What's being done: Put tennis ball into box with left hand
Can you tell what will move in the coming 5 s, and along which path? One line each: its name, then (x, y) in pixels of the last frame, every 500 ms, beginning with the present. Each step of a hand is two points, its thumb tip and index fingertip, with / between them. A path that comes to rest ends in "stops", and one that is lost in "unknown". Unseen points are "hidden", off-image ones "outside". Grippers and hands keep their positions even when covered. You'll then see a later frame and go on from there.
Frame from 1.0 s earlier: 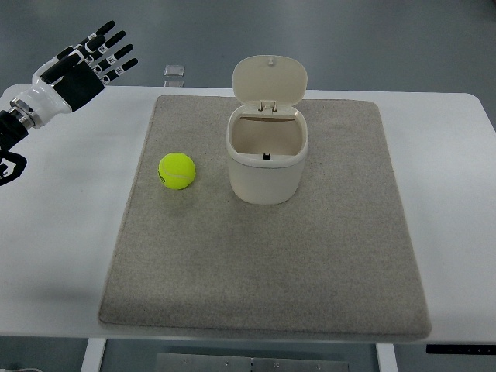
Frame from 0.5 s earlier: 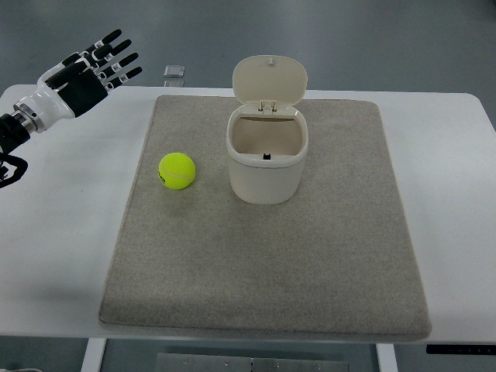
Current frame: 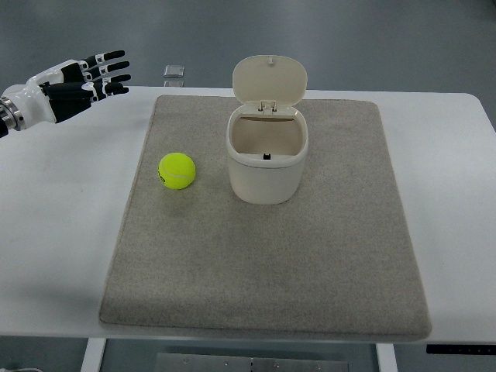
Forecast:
yellow tennis ball: (177, 170) (177, 170) (177, 170) (177, 170) (176, 160) (173, 143) (171, 125) (233, 122) (258, 117) (278, 144) (262, 152)
left robot hand: (121, 87)/(123, 53) (131, 143)/(153, 91) (141, 181)/(177, 126) (153, 198)/(196, 152) (161, 190)/(202, 151) (164, 169)/(200, 135) (167, 148)/(198, 119) (225, 143)/(262, 117) (249, 138)/(287, 113) (248, 145)/(301, 109) (204, 150)/(262, 108)

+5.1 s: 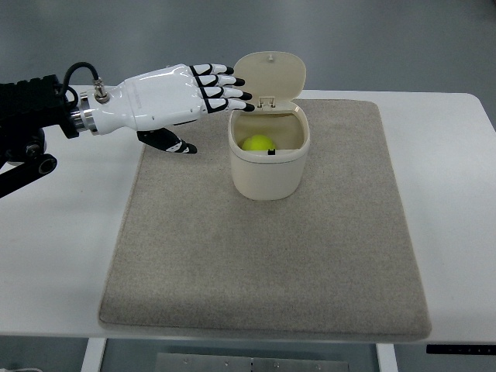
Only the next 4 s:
left robot hand: (195, 150)/(253, 108) (172, 128)/(191, 50) (165, 105)/(154, 37) (142, 113)/(145, 60) (126, 97)/(136, 68) (111, 74)/(126, 56) (109, 63)/(123, 47) (112, 59)/(124, 45) (114, 57)/(125, 43)

